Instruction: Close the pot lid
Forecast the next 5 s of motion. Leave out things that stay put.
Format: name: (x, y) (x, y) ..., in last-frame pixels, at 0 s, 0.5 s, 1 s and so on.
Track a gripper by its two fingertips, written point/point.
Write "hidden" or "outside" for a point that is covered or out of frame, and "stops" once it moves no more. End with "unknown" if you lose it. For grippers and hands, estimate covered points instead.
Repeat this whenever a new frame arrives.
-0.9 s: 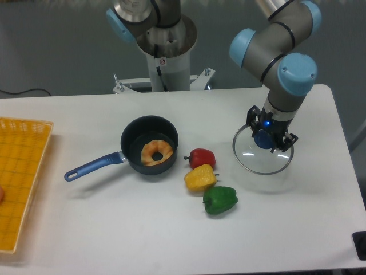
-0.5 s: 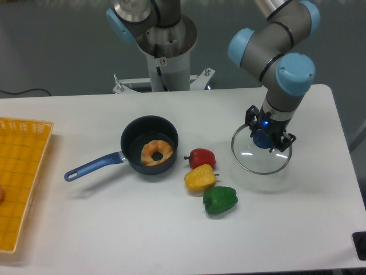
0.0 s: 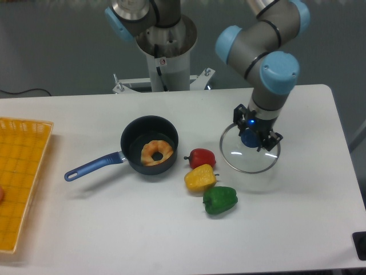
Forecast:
glass lid with blue knob: (250, 147) (222, 149) (199, 145) (175, 142) (169, 137) (163, 135) (157, 135) (153, 137) (151, 138) stops
gripper: (260, 148)/(244, 135) (231, 149)/(215, 137) (206, 144)/(190, 132) (181, 142)/(166, 131) (175, 135)/(160, 125) (170, 135)/(155, 125) (164, 136)/(150, 125) (158, 138)/(144, 127) stops

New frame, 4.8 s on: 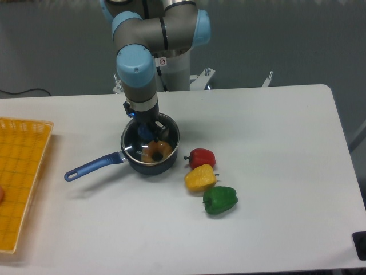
gripper: (157, 139)/(143, 129) (157, 139)/(143, 129) (156, 140)/(142, 130) (154, 141)/(140, 131) (155, 142)/(139, 130) (155, 142)/(139, 130) (157, 142)/(141, 130) (157, 142)/(140, 130) (159, 142)/(138, 127) (159, 141)/(137, 125) (163, 136)/(139, 121)

